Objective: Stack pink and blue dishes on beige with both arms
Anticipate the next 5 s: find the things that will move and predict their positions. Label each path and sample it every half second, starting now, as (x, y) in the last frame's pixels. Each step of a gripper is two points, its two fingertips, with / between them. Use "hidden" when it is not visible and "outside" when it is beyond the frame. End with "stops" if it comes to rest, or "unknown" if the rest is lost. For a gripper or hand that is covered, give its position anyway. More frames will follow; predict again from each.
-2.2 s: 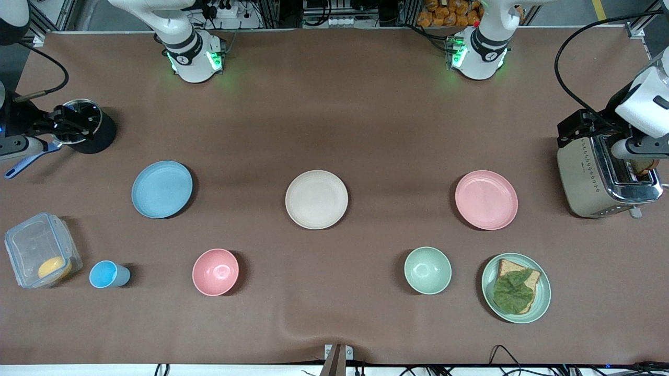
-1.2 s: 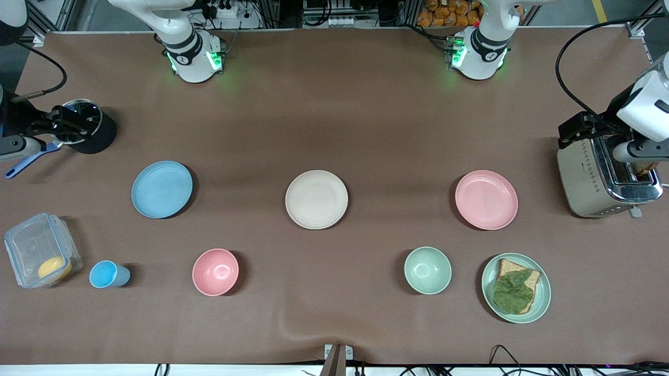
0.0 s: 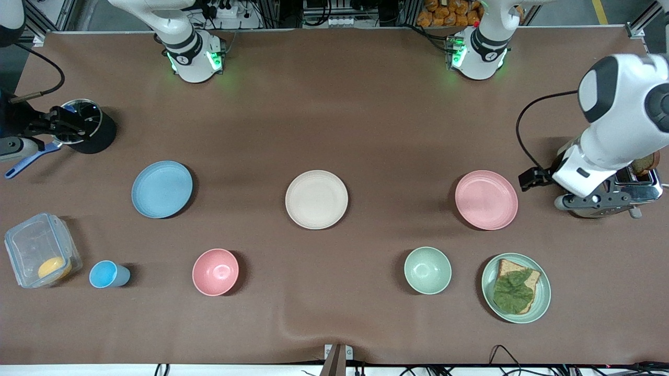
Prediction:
pink plate: (486, 200) (486, 200) (486, 200) (486, 200) (487, 200) (487, 200) (484, 205) (459, 210) (400, 203) (347, 194) (332, 193)
robot's left gripper: (523, 190)/(559, 188) (509, 205)/(541, 204) (506, 207)/(535, 204) (500, 206)/(529, 205) (508, 207)/(531, 205) (509, 206)/(524, 205) (515, 207)/(518, 207) (490, 210)/(492, 210) (438, 207)/(440, 207) (368, 187)/(370, 187) (351, 186)/(352, 185)
robot's right gripper: (46, 147)/(87, 137) (47, 146)/(88, 137) (83, 171)/(118, 162) (103, 201)/(132, 197) (114, 201)/(140, 199) (125, 196)/(144, 193) (137, 194)/(142, 193) (137, 191)/(138, 190) (130, 188)/(131, 187) (124, 189)/(125, 189) (124, 188)/(125, 188)

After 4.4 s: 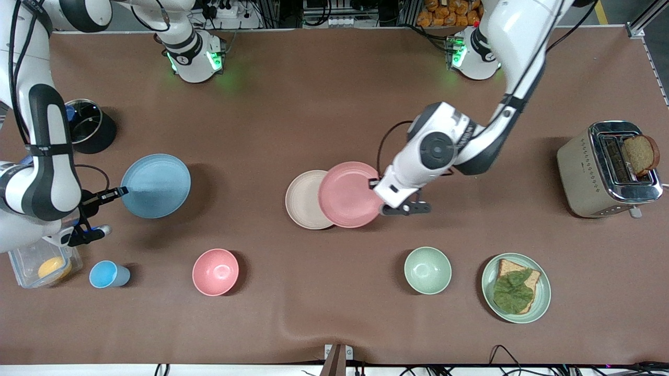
pink plate: (351, 194) (336, 193) (322, 192) (317, 193) stops
blue plate: (156, 186) (155, 185) (154, 184) (160, 182) (169, 180) (181, 178) (198, 177) (243, 184) (287, 186) (323, 189) (319, 197)
robot's left gripper: (383, 191)/(385, 191) (353, 185)/(354, 185) (348, 187)/(349, 187) (344, 188)/(345, 188) (345, 192)/(347, 192) (342, 195)/(348, 195) (357, 209)/(385, 205) (453, 189)/(491, 185) (519, 157)/(563, 155) (534, 151)/(579, 148) (541, 146)/(586, 142)
robot's right gripper: (125, 190)/(126, 189) (124, 188)/(124, 188) (124, 188)/(124, 187) (124, 188)/(125, 188) (133, 185)/(134, 185) (155, 181)/(156, 181) (170, 180)/(171, 179) (220, 190)/(221, 189) (277, 185)/(278, 185) (293, 190)/(294, 189) (284, 198)/(295, 195)

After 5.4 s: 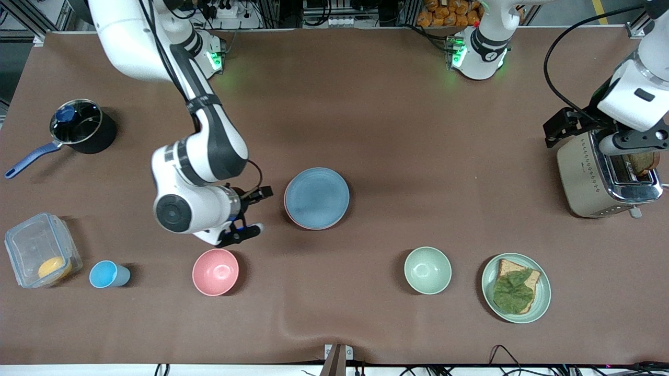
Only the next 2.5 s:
robot's right gripper: (241, 203)/(268, 193) (145, 188)/(180, 180) (42, 156)/(84, 156) (47, 159)/(88, 158) (45, 157)/(87, 154) (49, 151)/(90, 149)

